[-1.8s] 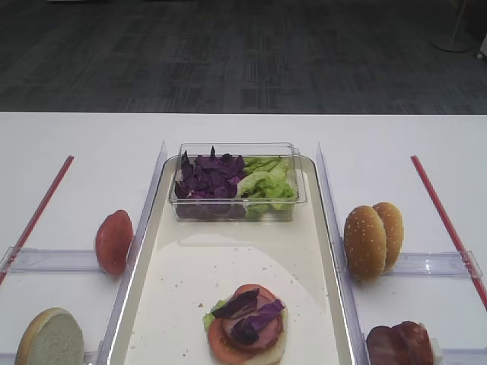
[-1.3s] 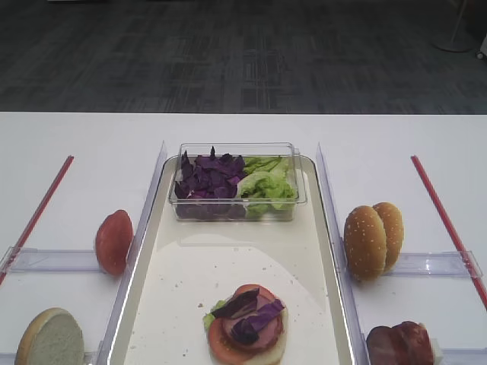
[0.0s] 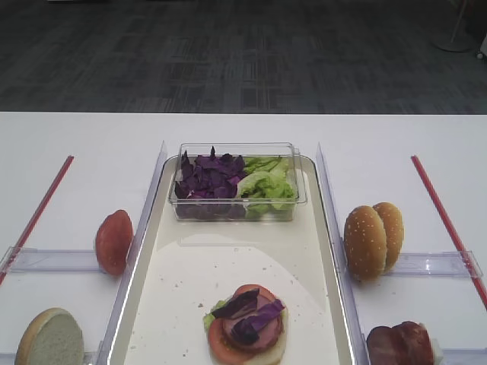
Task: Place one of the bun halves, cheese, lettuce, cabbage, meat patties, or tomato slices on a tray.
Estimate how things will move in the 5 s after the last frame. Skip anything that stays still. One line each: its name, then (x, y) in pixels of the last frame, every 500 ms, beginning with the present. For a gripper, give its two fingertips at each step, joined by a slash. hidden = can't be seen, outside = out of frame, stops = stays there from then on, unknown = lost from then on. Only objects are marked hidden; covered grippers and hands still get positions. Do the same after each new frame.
sesame bun top: (365, 243) (365, 243) (365, 243) (365, 243) (365, 243) (365, 243) (365, 243) (365, 243) (364, 243) (362, 242) (363, 233)
sesame bun top: (384, 237) (384, 237) (384, 237) (384, 237) (384, 237) (384, 237) (384, 237) (382, 236) (378, 231) (375, 229) (376, 215)
robot's right gripper: outside outside outside (453, 186)/outside (380, 204)/(423, 206) (351, 222)/(390, 224) (345, 227)/(381, 229) (342, 231)/(374, 232) (345, 231)/(368, 231) (349, 231)/(365, 231) (349, 216)/(364, 216)

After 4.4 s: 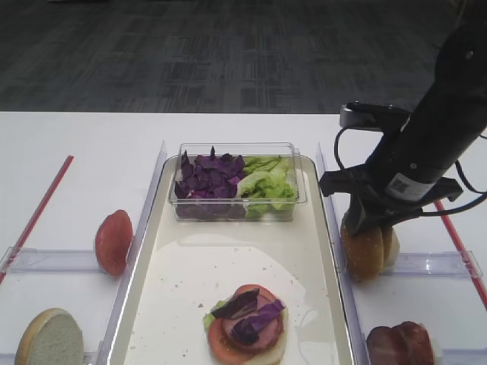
sesame bun top: (362, 243) (363, 235) (365, 229) (363, 230) (349, 225) (322, 237) (281, 271) (258, 284) (243, 292) (232, 299) (232, 303)
sesame bun top: (374, 230) (376, 218) (369, 203) (362, 198) (362, 198) (362, 198) hidden hidden hidden (362, 198) (362, 198)
robot's right gripper: (349, 231)/(365, 231) (349, 218)/(364, 218) (350, 216)/(365, 217) (352, 210)/(368, 210) (334, 206)/(349, 207) (316, 216)/(330, 218) (270, 252)/(283, 252) (248, 263)/(260, 263) (235, 276)/(246, 277) (226, 279)/(237, 281) (228, 274)/(238, 276)

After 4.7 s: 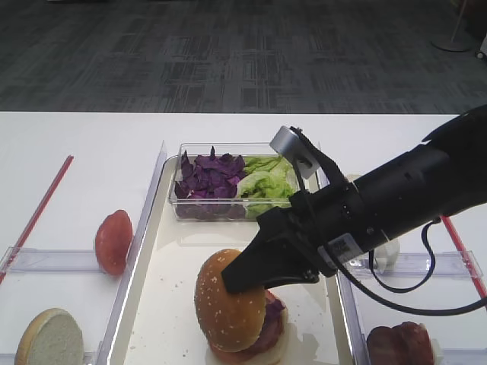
sesame bun top: (230, 300) (233, 304) (237, 309) (240, 309) (242, 308) (245, 309) stops
robot's right gripper: (224, 280)/(235, 282) (228, 281)/(238, 283) (231, 290)/(241, 293) (238, 285)/(249, 288) (241, 280)/(258, 283) (244, 284)/(264, 285) (250, 288)/(273, 288) (252, 290)/(275, 289) (257, 287)/(281, 286) (260, 274)/(285, 271) (301, 238)/(329, 235)

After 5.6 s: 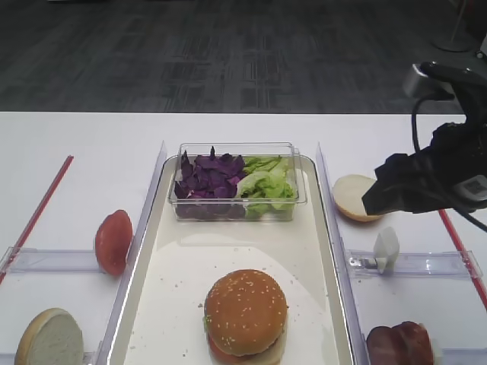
robot's right gripper: (370, 205)/(406, 204) (418, 207)/(461, 205) (465, 204)/outside outside outside (444, 215)/outside outside stops

